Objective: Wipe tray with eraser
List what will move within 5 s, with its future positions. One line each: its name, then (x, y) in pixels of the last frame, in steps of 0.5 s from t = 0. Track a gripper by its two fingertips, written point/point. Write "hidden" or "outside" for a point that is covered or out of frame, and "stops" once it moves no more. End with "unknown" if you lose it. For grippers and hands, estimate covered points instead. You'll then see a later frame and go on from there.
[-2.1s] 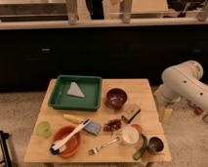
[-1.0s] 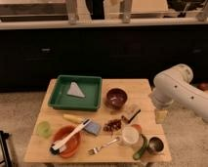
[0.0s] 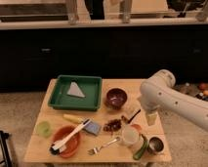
robot's right gripper: (150, 125)/(139, 103) (144, 126)/(132, 104) (142, 127)/(129, 106) (143, 127)/(128, 107) (139, 126)/(123, 107) (137, 125)/(122, 108) (143, 124)/(128, 108) (153, 124)/(136, 109) (143, 121)/(126, 109) (142, 121)/(125, 111) (144, 122)/(127, 111)

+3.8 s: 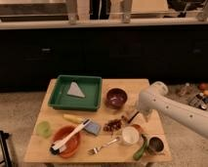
block eraser: (131, 114) (132, 114) (133, 114) (134, 115) (135, 115) (136, 115) (137, 115) (138, 115) (139, 115) (136, 114) (131, 112)
robot's right gripper: (147, 122)/(131, 109) (141, 121)/(124, 110) (145, 122)/(127, 110) (143, 121)/(129, 112) (145, 123)/(129, 112) (141, 121)/(135, 117) (139, 119)/(137, 118) (142, 118)/(140, 116) (142, 116)/(140, 115) (141, 112)/(139, 110) (136, 106)/(134, 105)

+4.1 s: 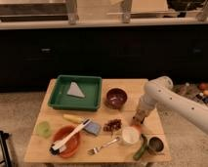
block eraser: (139, 115) (135, 113) (130, 111) (126, 109) (122, 107) (117, 105) (113, 103) (109, 101) (104, 99) (100, 97) (96, 95)
robot's right gripper: (142, 115)/(140, 114) (140, 111)/(138, 110) (136, 106)/(133, 105) (130, 103)/(128, 102) (121, 100)/(119, 99) (117, 99)/(115, 98) (112, 97)/(110, 97) (106, 96)/(103, 96) (102, 95)/(100, 95) (100, 95)/(97, 95) (95, 95)/(93, 95)

